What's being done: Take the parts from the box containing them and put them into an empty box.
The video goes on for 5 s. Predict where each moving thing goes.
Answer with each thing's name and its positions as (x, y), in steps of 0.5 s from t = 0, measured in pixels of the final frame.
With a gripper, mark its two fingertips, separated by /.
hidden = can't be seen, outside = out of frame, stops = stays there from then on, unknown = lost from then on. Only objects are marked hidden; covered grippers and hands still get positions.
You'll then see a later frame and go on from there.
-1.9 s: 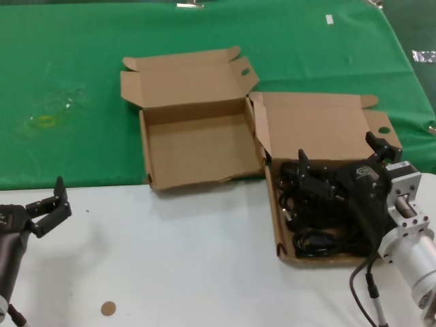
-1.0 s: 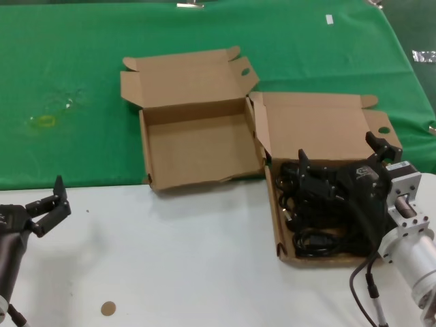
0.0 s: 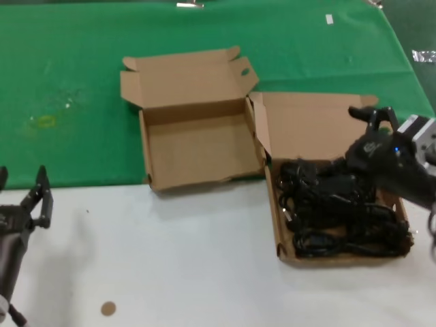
black bundled power cord: (350, 202) (350, 202) (350, 202) (350, 202) (350, 202) (348, 194) (341, 173) (296, 142) (228, 124) (210, 118) (199, 112)
robot's left gripper: (3, 174)/(47, 171) (19, 170)/(33, 169) (23, 169)/(29, 169) stops
robot's right gripper: (301, 161)/(350, 112) (343, 218)/(359, 151) (359, 245)/(361, 180) (353, 234)/(355, 179) (352, 225)/(353, 188) (349, 207)/(350, 193) (343, 181)/(344, 171) (301, 145)/(301, 135) (233, 133)/(232, 123) (212, 125)/(212, 116) (202, 121)/(202, 112)

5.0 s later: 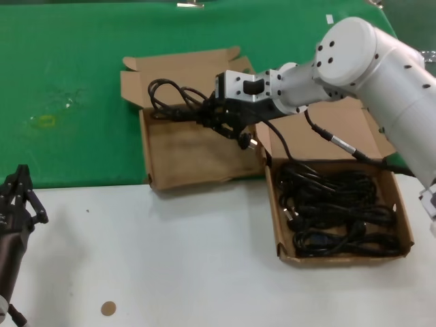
black bundled power cord: (199, 112) (199, 128) (200, 134) stops
robot's left gripper: (23, 169)/(29, 169) (23, 169)/(29, 169) (23, 169)/(29, 169) (22, 169)/(30, 169) (15, 171)/(37, 169) outside/(50, 172) outside/(59, 176) outside/(62, 177) stops
robot's right gripper: (202, 121)/(202, 112) (204, 125)/(203, 115) (202, 125)/(203, 102) (198, 134)/(201, 92) (184, 146)/(201, 90) (189, 147)/(224, 93) (217, 145)/(266, 103) (264, 148)/(323, 121) (304, 154)/(368, 138) stops

